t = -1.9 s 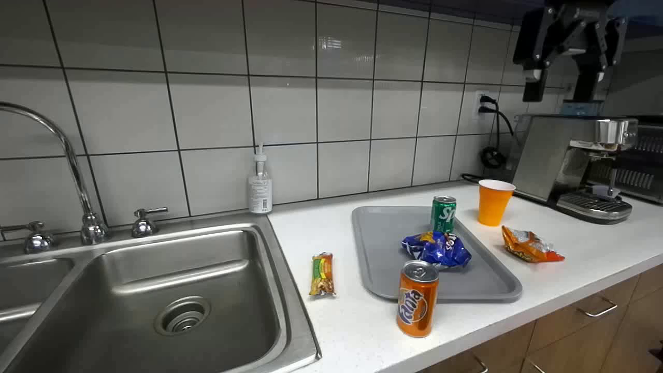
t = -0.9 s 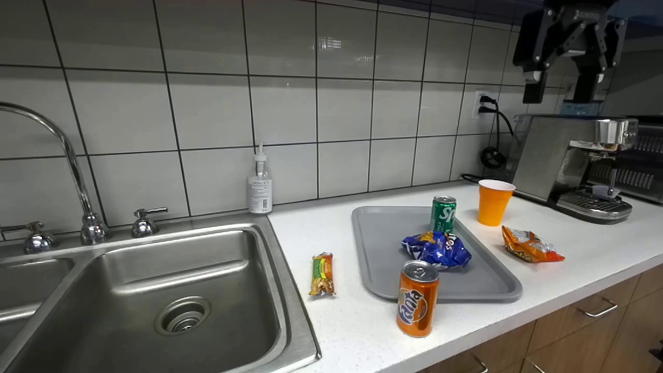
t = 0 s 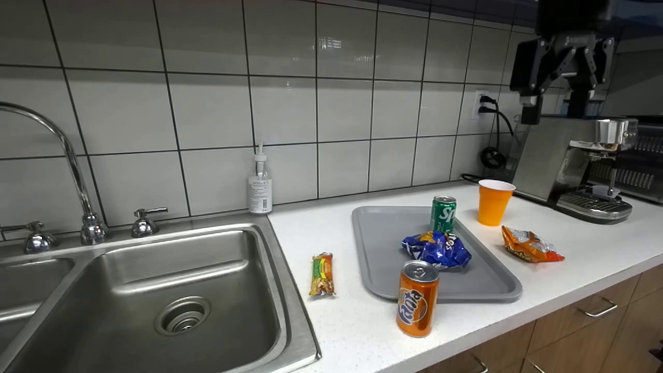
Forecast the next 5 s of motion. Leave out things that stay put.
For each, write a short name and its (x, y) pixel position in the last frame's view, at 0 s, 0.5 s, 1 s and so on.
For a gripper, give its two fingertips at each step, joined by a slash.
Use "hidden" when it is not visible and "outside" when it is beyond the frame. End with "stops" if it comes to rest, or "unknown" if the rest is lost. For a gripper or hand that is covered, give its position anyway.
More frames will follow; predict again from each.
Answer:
gripper: (572, 117)/(533, 124) (567, 122)/(531, 133) (560, 133)/(524, 145) (544, 148)/(512, 163) (533, 168)/(503, 185) (521, 182)/(498, 200) (506, 193)/(495, 213) (491, 204)/(491, 224) (476, 214)/(479, 234) (458, 219)/(462, 239) (447, 223)/(450, 242)

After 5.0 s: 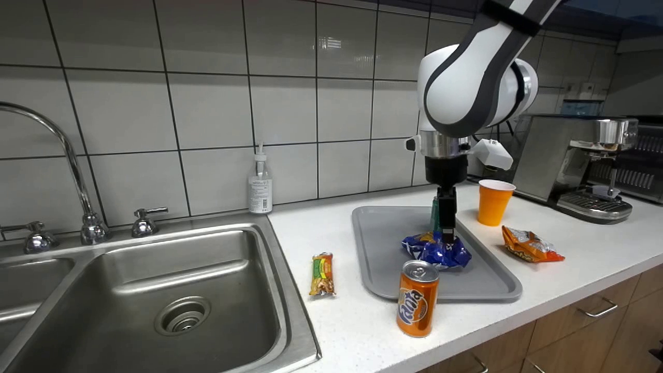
blue chip bag: (437, 250) (437, 250) (437, 251) (438, 249) (438, 248) (433, 239) (429, 230) (413, 224) (391, 220) (367, 216) (343, 218)
gripper: (447, 223)/(450, 242) (443, 222)/(445, 241) (443, 223)/(445, 241) (445, 233)/(445, 241) (446, 237)/(446, 237) (444, 234)/(444, 234) (441, 221)/(441, 221) (424, 217)/(424, 217) (401, 210)/(401, 210) (377, 207)/(377, 207) (351, 209)/(351, 209)

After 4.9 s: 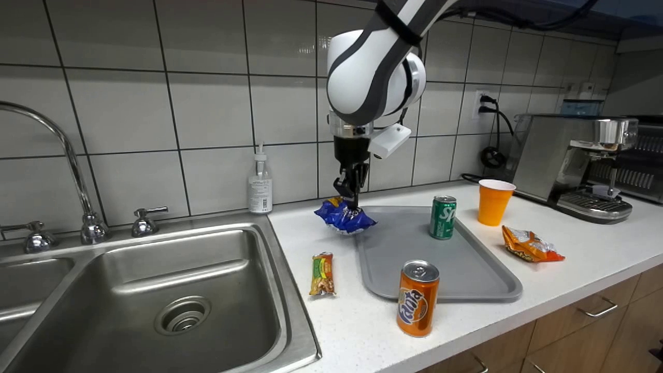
blue chip bag: (345, 217) (333, 224) stops
gripper: (353, 208)/(353, 208) (342, 216)/(341, 217) (340, 215)/(336, 220) (344, 203)/(331, 217) (357, 187)/(340, 204) (386, 178)/(368, 194) (423, 169)/(400, 183) (452, 166)/(425, 179) (469, 169)/(440, 181) (472, 182)/(440, 190) (471, 192)/(440, 200)

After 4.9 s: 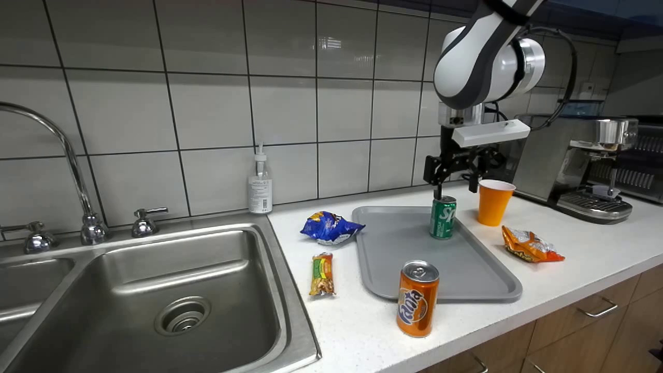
green Sprite can: (443, 218) (443, 218) (443, 218) (443, 218) (441, 218) (440, 214) (443, 205) (461, 197) (490, 193) (524, 194) (552, 195)
gripper: (471, 191)/(440, 199) (468, 197)/(437, 204) (462, 201)/(431, 206) (457, 202)/(427, 207) (450, 206)/(430, 210) (449, 205)/(429, 208) (450, 194)/(430, 197) (469, 186)/(448, 188) (500, 182)/(477, 184) (534, 182)/(509, 184) (566, 183)/(539, 184)

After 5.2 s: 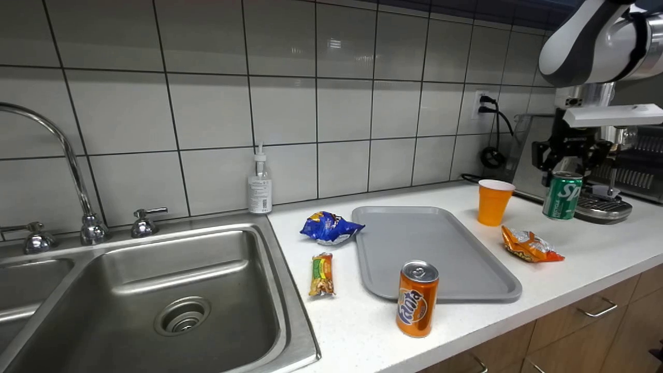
green Sprite can: (562, 196) (572, 204) (571, 210) (568, 217) (566, 220) stops
gripper: (575, 185)/(548, 186) (585, 193)/(558, 194) (585, 200)/(558, 202) (582, 207)/(555, 208) (581, 208)/(552, 209) (585, 199)/(545, 201) (581, 187)/(542, 189) (561, 173)/(524, 174) (541, 171)/(507, 173) (534, 179)/(500, 180) (530, 189)/(496, 190)

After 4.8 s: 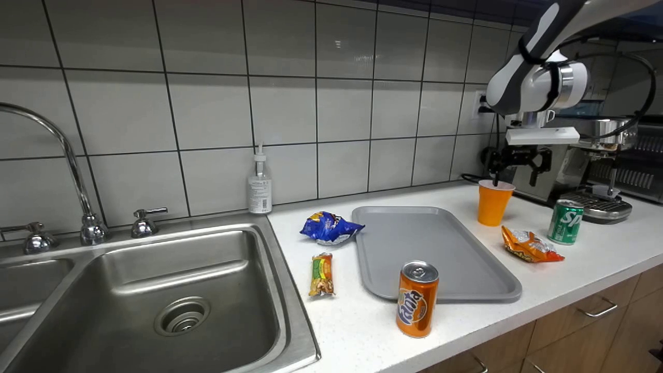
orange plastic cup: (494, 202) (494, 202) (494, 200) (493, 198) (489, 189) (486, 179) (463, 182) (450, 196) (443, 208) (445, 213) (446, 213)
gripper: (531, 185)/(498, 186) (527, 193)/(498, 193) (517, 196)/(507, 196) (511, 190)/(510, 190) (514, 179)/(512, 179) (506, 171)/(505, 171) (483, 175)/(481, 175) (464, 187)/(463, 186) (462, 201)/(460, 201) (468, 203)/(452, 202) (479, 193)/(444, 192)

